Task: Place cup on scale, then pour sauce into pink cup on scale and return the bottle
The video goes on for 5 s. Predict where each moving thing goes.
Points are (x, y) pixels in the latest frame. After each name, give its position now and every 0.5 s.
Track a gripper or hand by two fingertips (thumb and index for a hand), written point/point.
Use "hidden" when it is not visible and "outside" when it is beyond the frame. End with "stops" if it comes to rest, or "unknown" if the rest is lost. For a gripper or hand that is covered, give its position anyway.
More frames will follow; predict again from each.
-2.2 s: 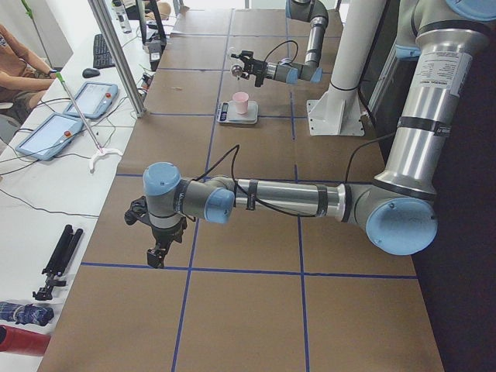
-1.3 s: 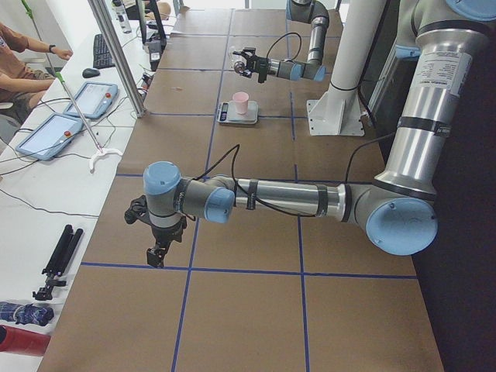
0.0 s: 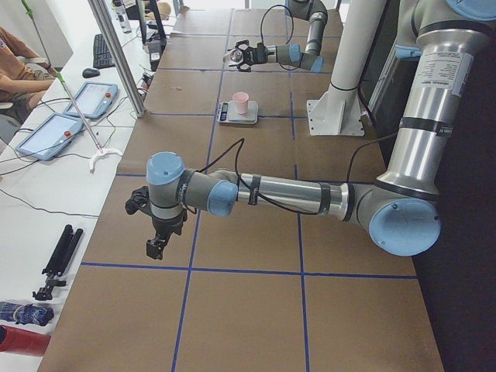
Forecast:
clear glass sauce bottle: (235, 57) (232, 52) (232, 49) (234, 46) (235, 46) (236, 46) (238, 47) (239, 50) (241, 52) stops
robot's left gripper: (160, 257)/(178, 235) (159, 255)/(177, 233) (158, 251)/(177, 230) stops
robot's right gripper: (230, 66)/(229, 53) (230, 63)/(227, 51) (232, 58)/(228, 47) (233, 55)/(230, 46) (235, 52)/(233, 45) (236, 52)/(235, 46) (236, 54)/(235, 48) (236, 56)/(235, 50) (238, 60)/(238, 53) stops

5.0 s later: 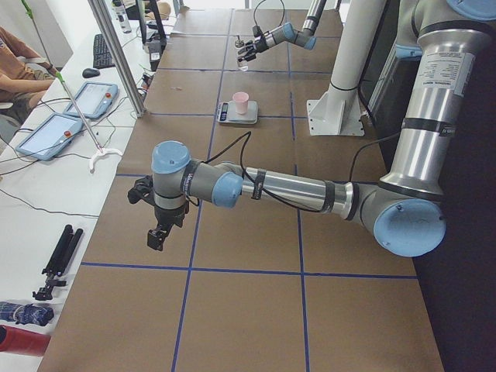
hand on the left: (53, 78)/(57, 81) (53, 78)/(57, 81) (54, 78)/(57, 80) (56, 68)/(61, 71) (47, 58)/(53, 61) (44, 57)/(49, 61) (49, 64)/(55, 67) (55, 71)/(60, 74) stops
robot's right gripper: (240, 62)/(239, 55) (240, 62)/(239, 56) (240, 62)/(239, 56) (241, 63)/(239, 55) (242, 63)/(240, 53) (242, 63)/(241, 54) (245, 62)/(243, 52) (250, 58)/(247, 48) (256, 51)/(252, 42) (261, 44)/(256, 36) (253, 34)/(249, 28)

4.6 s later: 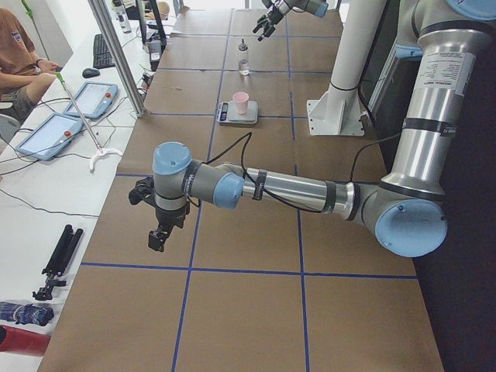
robot's left gripper: (161, 249)/(179, 228) (161, 249)/(179, 228) (161, 249)/(180, 228) (163, 251)/(181, 229) (168, 255)/(185, 233) (177, 268)/(194, 245) (191, 280)/(208, 256) (198, 282)/(213, 257) (197, 280)/(213, 255) (197, 281)/(213, 256) (203, 280)/(213, 253)
robot's right gripper: (260, 43)/(255, 35) (252, 32)/(248, 26) (242, 14)/(237, 8) (238, 6)/outside (242, 2)/outside (244, 4)/outside (246, 5)/outside (246, 8)/(246, 2) (246, 10)/(246, 4) stops

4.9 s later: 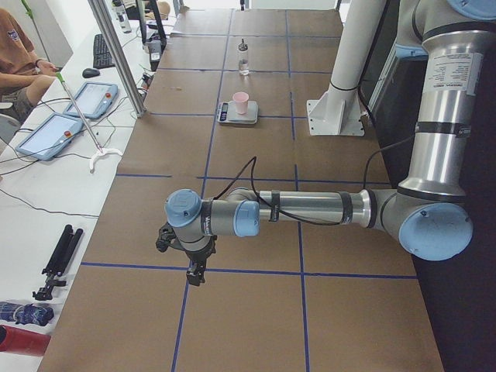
robot's left gripper: (201, 281)/(213, 255) (205, 279)/(212, 252) (205, 279)/(212, 252) (205, 279)/(212, 251) (205, 278)/(211, 251) (205, 278)/(211, 250) (205, 278)/(211, 250) (205, 277)/(210, 249) (202, 272)/(208, 245) stops

